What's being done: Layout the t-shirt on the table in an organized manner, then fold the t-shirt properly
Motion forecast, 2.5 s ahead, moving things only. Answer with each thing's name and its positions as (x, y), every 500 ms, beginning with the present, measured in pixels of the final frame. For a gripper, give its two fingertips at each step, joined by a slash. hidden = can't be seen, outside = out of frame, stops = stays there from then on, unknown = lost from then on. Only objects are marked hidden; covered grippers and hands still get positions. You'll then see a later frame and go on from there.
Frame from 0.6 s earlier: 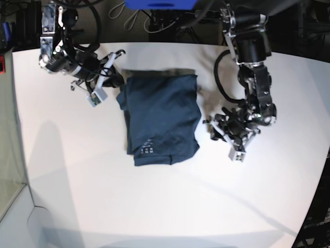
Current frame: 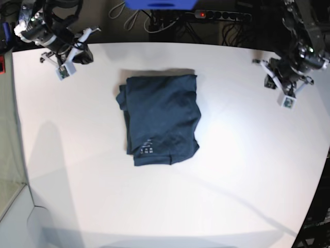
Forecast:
robot's left gripper: (267, 80)/(265, 80) (233, 30)/(233, 30) outside outside (222, 3)/(222, 3) (221, 9)/(221, 9)
robot's right gripper: (89, 59)/(87, 60) (86, 27)/(85, 27) (94, 8)/(94, 8) (114, 2)/(114, 2) (94, 1)/(93, 1) (91, 2)/(90, 2)

